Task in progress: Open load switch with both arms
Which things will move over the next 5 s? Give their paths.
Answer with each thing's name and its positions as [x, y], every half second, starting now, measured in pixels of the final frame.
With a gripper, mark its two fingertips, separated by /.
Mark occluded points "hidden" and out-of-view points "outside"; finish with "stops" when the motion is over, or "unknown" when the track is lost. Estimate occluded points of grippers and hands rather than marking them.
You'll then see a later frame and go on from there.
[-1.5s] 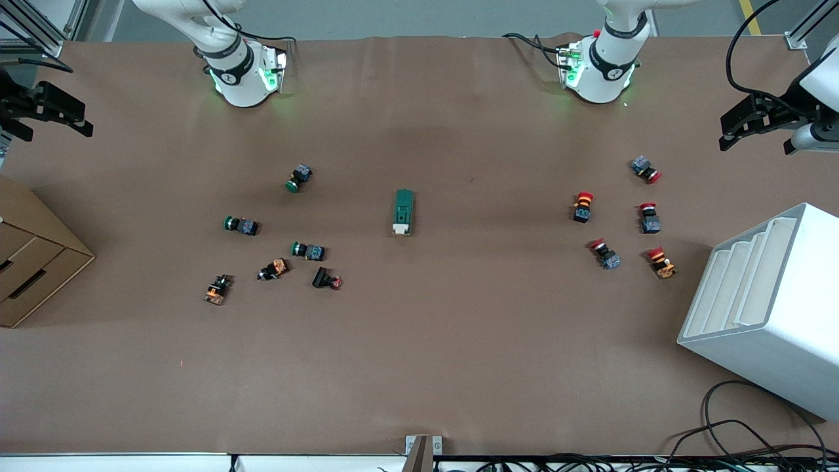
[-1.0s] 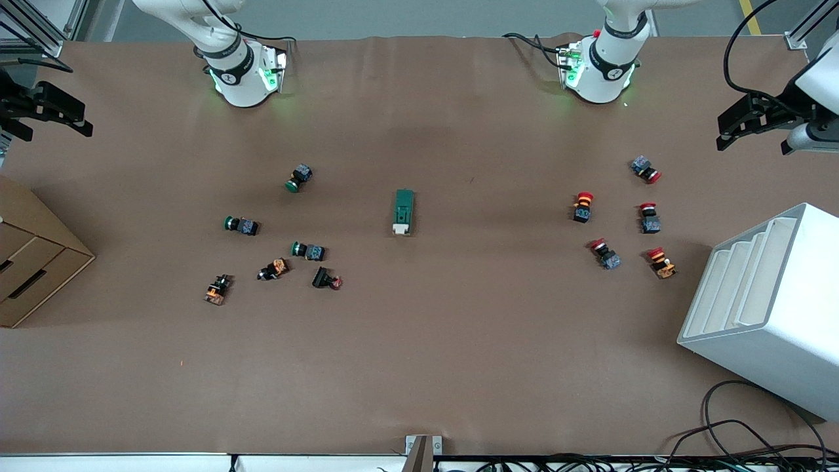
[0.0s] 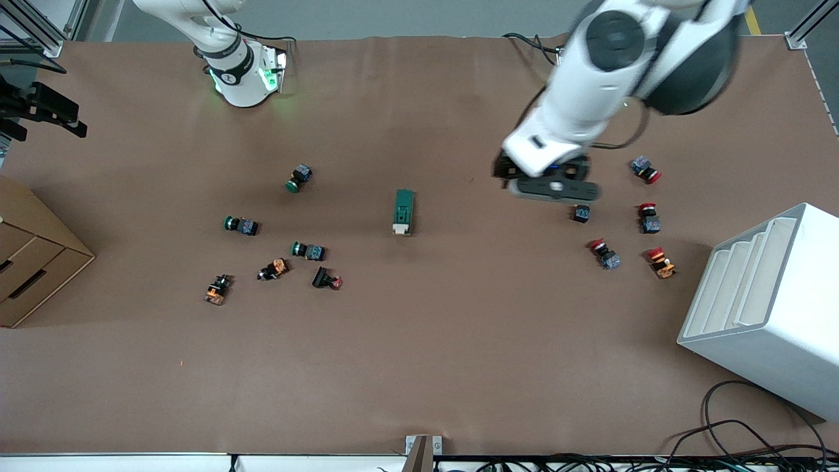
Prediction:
robot's left gripper: [506, 185]/[553, 191] [424, 187]/[464, 184] [404, 191]/[439, 185] [397, 190]/[430, 186] [390, 189]/[421, 189] [386, 190]/[417, 194] [390, 187]/[421, 190] stops
robot's right gripper: [28, 136]/[84, 133] [29, 133]/[85, 129] [18, 133]/[75, 130] [41, 178]/[90, 178] [99, 168]/[138, 193] [216, 202]/[230, 242] [318, 210]/[325, 249] [377, 204]/[386, 238] [390, 196]/[400, 229] [391, 204]/[400, 236] [389, 209]/[399, 241]

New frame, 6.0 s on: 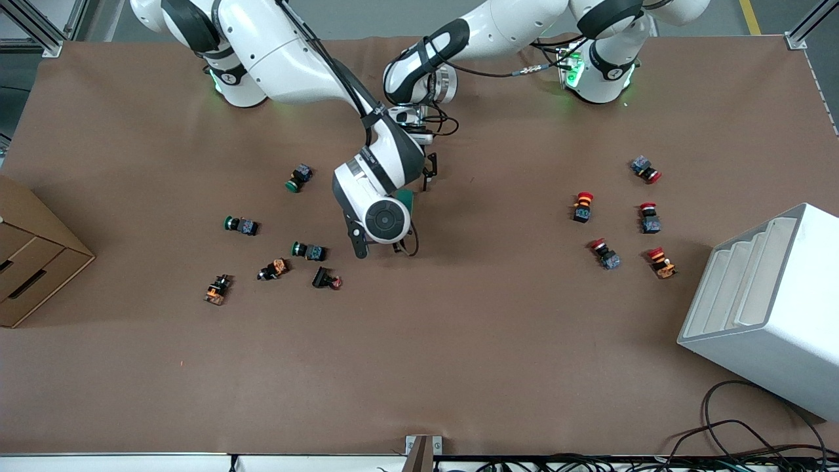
robot's right gripper: [388, 205]/[398, 237] [388, 198]/[399, 230] [392, 190]/[404, 222] [394, 183]/[406, 215] [393, 175]/[406, 207] [389, 169]/[402, 200] [391, 166]/[404, 197] [392, 166]/[405, 197] [392, 165]/[405, 196] [386, 176]/[401, 208] [333, 203]/[360, 232]

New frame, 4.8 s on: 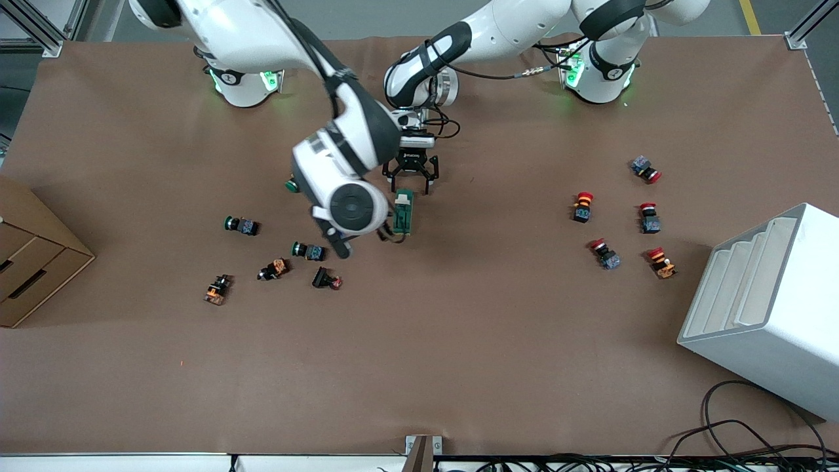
robot's left gripper: [395, 192]/[426, 194] [395, 192]/[426, 194] [384, 195]/[417, 190] [381, 198]/[419, 190] [436, 218]/[478, 204] [491, 222]/[536, 208] [548, 212]/[598, 200] [672, 186]/[730, 178] [724, 160]/[785, 156] [711, 138]/[771, 137] [694, 131]/[750, 132]
robot's right gripper: [364, 191]/[384, 223] [294, 218]/[329, 241] [166, 238]/[209, 246] [72, 226]/[118, 228] [55, 215]/[103, 217] [49, 212]/[98, 214] [46, 208]/[96, 210] [43, 188]/[94, 190] [39, 179]/[91, 180] [37, 170]/[90, 172] [30, 154]/[82, 159]

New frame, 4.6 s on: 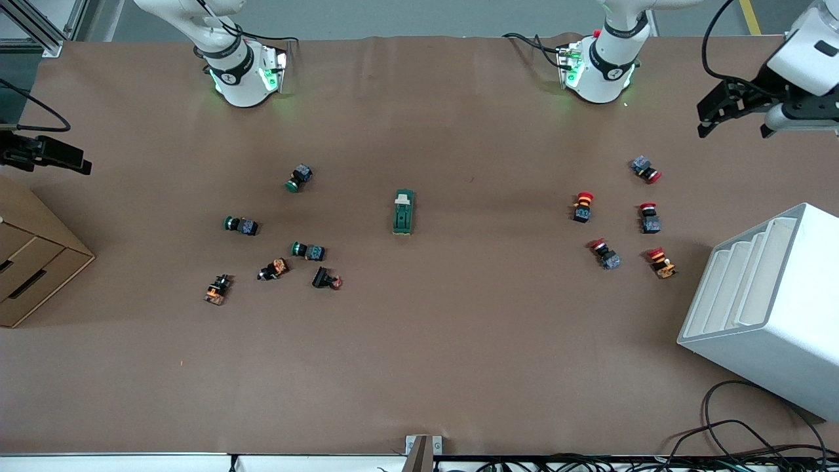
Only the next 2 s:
robot's left gripper: [702, 133]/[760, 133] [693, 130]/[750, 131] [687, 130]/[741, 133] [687, 142]/[741, 144] [698, 143]/[755, 144]
robot's right gripper: [35, 166]/[88, 169] [27, 149]/[79, 154] [18, 128]/[72, 132] [32, 126]/[86, 129] [31, 126]/[85, 130]

